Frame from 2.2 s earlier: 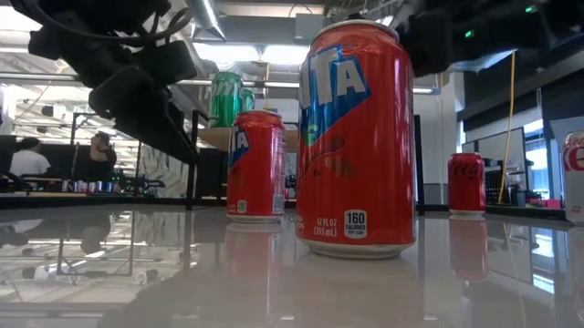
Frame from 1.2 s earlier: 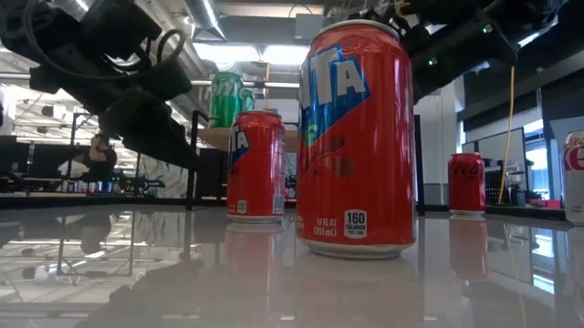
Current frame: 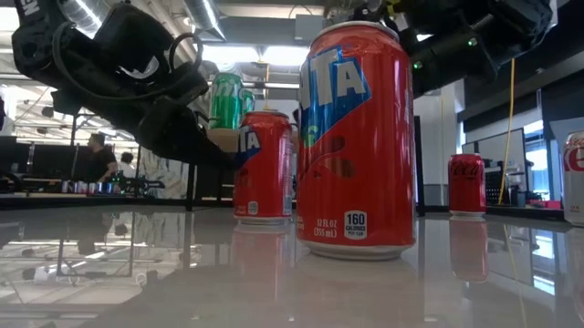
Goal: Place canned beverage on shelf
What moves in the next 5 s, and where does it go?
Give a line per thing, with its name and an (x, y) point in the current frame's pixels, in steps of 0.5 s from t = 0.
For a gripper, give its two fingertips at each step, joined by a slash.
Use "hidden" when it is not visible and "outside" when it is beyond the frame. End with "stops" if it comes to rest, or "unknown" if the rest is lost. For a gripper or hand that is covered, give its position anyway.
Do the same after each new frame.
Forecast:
silver Diet Coke can: (582, 179) (582, 179) (535, 184) (455, 192) (406, 197) hidden hidden hidden hidden hidden hidden
robot's left gripper: (236, 168)/(236, 166) (240, 162)/(239, 159) (240, 162)/(240, 158) (239, 163)/(238, 159) (242, 159)/(240, 155) (235, 157)/(231, 154) (238, 157)/(227, 150) (239, 150)/(223, 138) (224, 146)/(211, 134) (212, 154)/(200, 142) (212, 153)/(198, 141)
robot's right gripper: (290, 136)/(293, 140) (291, 147)/(296, 152) (286, 152)/(291, 156) (288, 168)/(295, 169) (289, 154)/(294, 154) (283, 148)/(291, 150) (276, 155)/(287, 156) (298, 139)/(309, 134) (287, 100)/(295, 104) (246, 91)/(261, 99) (243, 120)/(259, 127)

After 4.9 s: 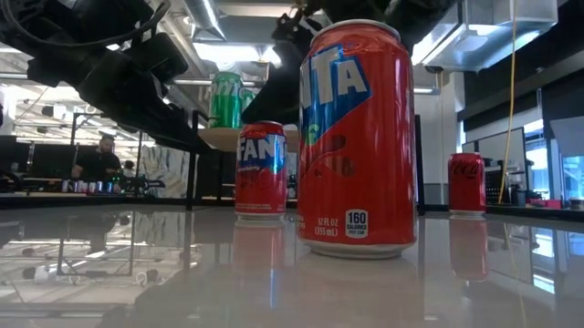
red Fanta can: (261, 169) (260, 170) (261, 169) (261, 169) (260, 169) (258, 169) (260, 168) (259, 168) (262, 129) (267, 79) (270, 81)
robot's right gripper: (242, 118)/(258, 126) (245, 120)/(262, 126) (250, 95)/(267, 104) (248, 93)/(263, 105) (246, 129)/(262, 135) (243, 135)/(259, 141) (245, 137)/(264, 142) (245, 142)/(262, 147) (249, 123)/(263, 128) (262, 51)/(276, 61) (272, 45)/(287, 54)

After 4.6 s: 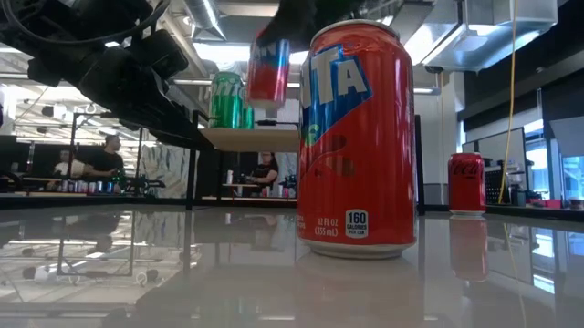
red Fanta can: (268, 69) (270, 84) (273, 98) (275, 107) (277, 108) (280, 109) (279, 109) (278, 109) (277, 109) stops
robot's right gripper: (262, 41)/(276, 51) (274, 57)/(288, 65) (265, 88)/(279, 95) (266, 91)/(280, 97) (262, 90)/(278, 95) (267, 65)/(283, 73) (305, 111)/(315, 111) (296, 114)/(302, 114) (292, 111)/(298, 111) (293, 111)/(299, 111) (285, 115)/(291, 114)

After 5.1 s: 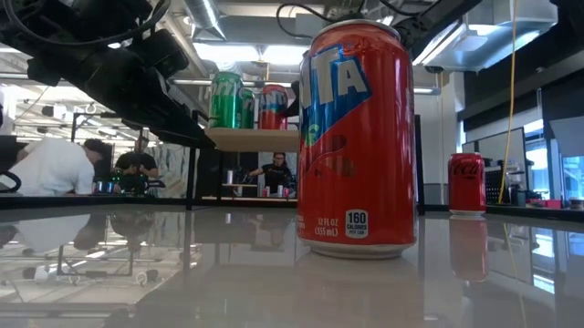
robot's left gripper: (215, 148)/(204, 136) (215, 148)/(204, 136) (216, 147)/(204, 136) (216, 147)/(204, 136) (216, 147)/(204, 136) (216, 147)/(204, 136) (216, 147)/(204, 136) (216, 146)/(202, 134) (224, 127)/(209, 113) (223, 116)/(204, 95) (210, 119)/(174, 77)
robot's right gripper: (285, 113)/(291, 113) (287, 107)/(293, 107) (288, 111)/(294, 110) (266, 103)/(272, 103) (261, 110)/(266, 109) (264, 111)/(270, 109) (266, 111)/(272, 109) (287, 70)/(289, 72) (336, 22)/(332, 34) outside/(300, 26) outside

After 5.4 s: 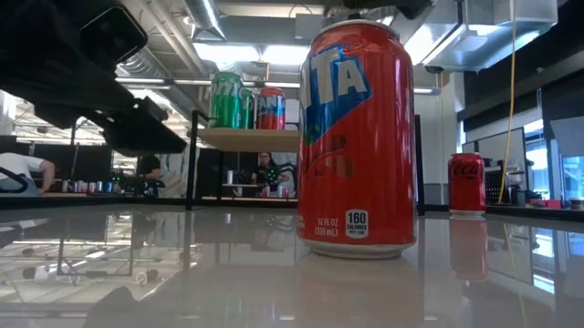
red Fanta can: (356, 141) (356, 141) (356, 141) (356, 140) (356, 139) (352, 138) (286, 156) (254, 161) stops
robot's left gripper: (184, 149)/(132, 108) (167, 149)/(101, 102) (166, 150)/(100, 104) (167, 150)/(102, 104) (171, 148)/(109, 103) (175, 143)/(117, 97) (173, 142)/(112, 96) (168, 147)/(103, 101) (165, 152)/(98, 108) (168, 152)/(104, 109) (176, 153)/(124, 116)
robot's right gripper: outside outside/(336, 13) outside/(334, 31) (349, 7)/(336, 75) (355, 66)/(338, 115) (344, 78)/(331, 111) (275, 120)/(280, 131) (251, 129)/(252, 140) (248, 124)/(249, 138) (255, 107)/(255, 124) (341, 45)/(327, 69)

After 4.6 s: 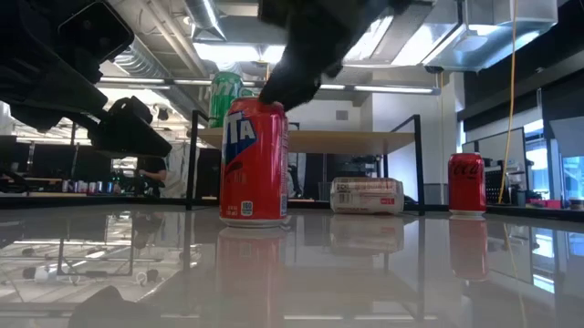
red Fanta can: (255, 162) (255, 162) (255, 162) (255, 162) (254, 162) (252, 161) (251, 160) (260, 163) (262, 165) (264, 165) (268, 164)
robot's left gripper: (168, 152)/(105, 109) (187, 146)/(140, 107) (216, 102)/(181, 77) (250, 47)/(213, 13) (268, 80)/(247, 64) (272, 113)/(246, 103) (271, 139)/(246, 128) (261, 143)/(272, 131) (257, 141)/(281, 128) (262, 137)/(279, 120) (272, 109)/(250, 97)
robot's right gripper: (264, 94)/(261, 114) (360, 51)/(344, 68) (419, 88)/(417, 80) (385, 85)/(395, 77) (360, 77)/(375, 68) stops

